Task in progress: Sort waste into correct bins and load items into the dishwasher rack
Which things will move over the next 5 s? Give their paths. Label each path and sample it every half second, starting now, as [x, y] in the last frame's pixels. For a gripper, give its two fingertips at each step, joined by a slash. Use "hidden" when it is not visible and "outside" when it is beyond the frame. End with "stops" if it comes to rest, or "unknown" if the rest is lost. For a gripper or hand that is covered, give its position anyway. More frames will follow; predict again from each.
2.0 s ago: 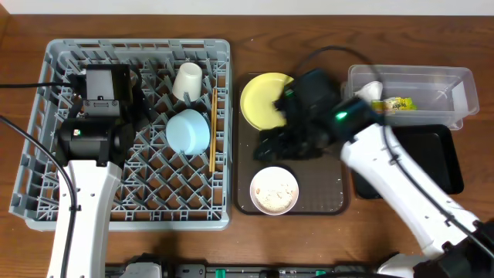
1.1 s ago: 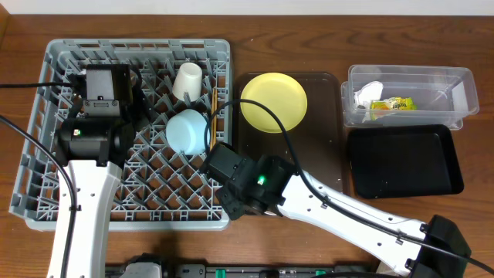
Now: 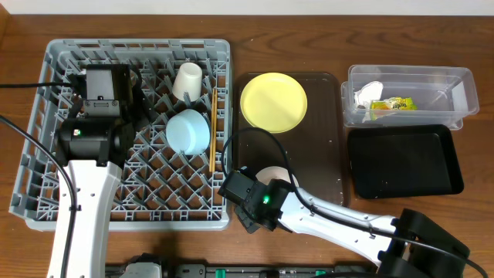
pale pink bowl: [276, 189] [279, 187] [283, 185] [283, 185] [283, 185] [283, 185] [283, 185] [284, 185] [290, 189] [297, 184] [295, 183]
rice and food scraps: hidden hidden [283, 188] [283, 188] [283, 188] [283, 188] [283, 188] [283, 188] hidden hidden [295, 185]
robot's right gripper: [252, 210]/[254, 209] [253, 204]/[259, 200] [246, 206]/[259, 196] [253, 205]/[266, 195] [260, 208]/[270, 200] [262, 208]/[270, 201] [263, 208]/[270, 202] [266, 208]/[271, 204] [270, 205]/[270, 205] [285, 187]/[285, 187] [293, 173]/[293, 173]

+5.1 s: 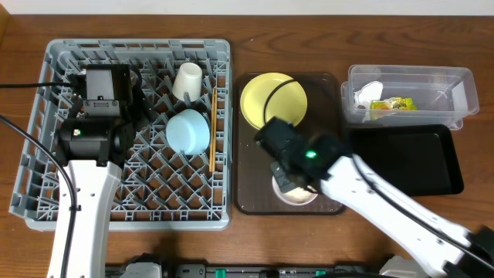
pale pink bowl: [295, 182] [294, 181] [294, 181] [298, 179] [305, 175] [313, 171] [336, 165] [360, 159] [383, 154] [397, 151] [399, 142]
rice and food scraps: [295, 185] [294, 184] [294, 184] [298, 182] [306, 178] [313, 175] [338, 170] [363, 166] [386, 162] [401, 162] [404, 162]
robot's right gripper: [294, 168]/[294, 168] [299, 162]/[317, 157] [262, 185]/[290, 173] [271, 194]/[283, 190] [277, 192]/[277, 192] [291, 179]/[291, 179] [317, 163]/[317, 163] [354, 144]/[354, 144] [374, 145]/[374, 145] [394, 144]/[394, 144] [397, 138]/[397, 138]

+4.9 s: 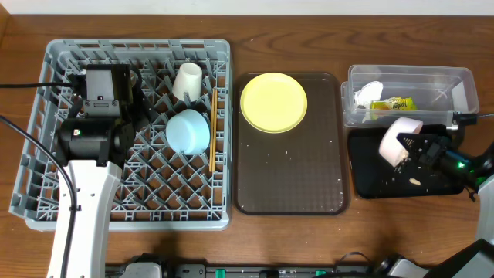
pale pink bowl: [400, 141] [396, 144] [402, 134] [403, 137] [399, 139] [396, 136] [421, 144] [423, 142] [426, 140] [383, 144] [310, 150]
robot's right gripper: [398, 137]/[398, 137] [393, 142]/[393, 142] [399, 133]/[399, 133] [395, 141]/[395, 141] [394, 135]/[394, 135] [399, 132]/[399, 132] [431, 137]/[431, 137] [442, 134]/[442, 134] [442, 133]/[442, 133] [424, 126]/[424, 126] [307, 118]/[307, 118]

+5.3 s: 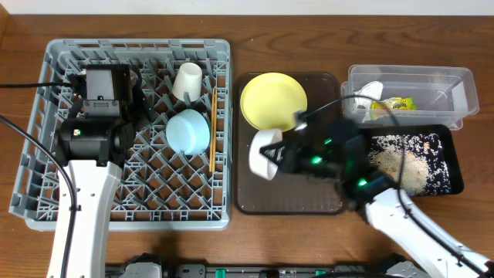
pale pink bowl: [266, 154] [278, 165] stops
robot's left gripper: [93, 127]/[134, 106] [93, 127]/[134, 106] [93, 127]/[134, 106] [93, 127]/[134, 106] [107, 129]/[146, 107] [166, 173]/[167, 172] [224, 174]/[237, 173] [262, 160]/[277, 162] [282, 164]/[296, 167] [288, 169]/[301, 172] [294, 172]/[306, 176]
robot's right gripper: [258, 153]/[258, 153] [261, 176]/[261, 176] [248, 178]/[277, 171] [330, 151]/[375, 153] [350, 154]/[398, 159] stops

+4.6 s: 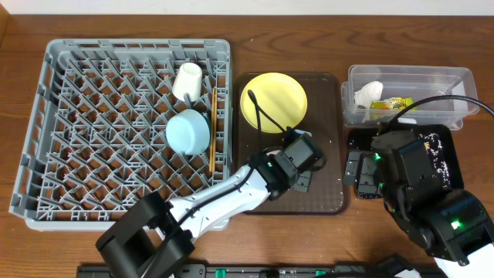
pale pink bowl: [277, 168] [277, 168] [277, 168] [275, 168] [279, 163] [254, 110] [234, 83] [223, 90] [216, 92] [207, 98] [206, 98]
robot's left gripper: [291, 169]/[304, 173] [294, 171]/[305, 175] [291, 173]/[302, 177] [296, 174]/[298, 175] [299, 166]/[300, 166] [259, 101]/[259, 101] [229, 71]/[229, 71] [217, 79]/[217, 78] [201, 86]/[206, 75] [176, 80]/[183, 64] [191, 84]/[191, 83]

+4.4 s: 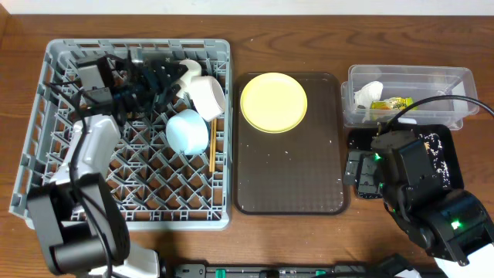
yellow plate: [273, 103] [273, 103] [273, 103] [273, 103] [273, 103] [273, 103] [273, 104] [272, 108] [272, 111] [276, 137] [285, 164]
robot's left gripper: [179, 84]/[186, 67] [182, 75]/[183, 73] [196, 103]/[197, 102] [174, 96]/[176, 96] [194, 79]/[198, 78] [204, 99]/[208, 98] [194, 82]/[202, 80] [254, 96]/[266, 98] [274, 120]/[281, 122] [274, 163]/[280, 164] [299, 197]/[306, 199]

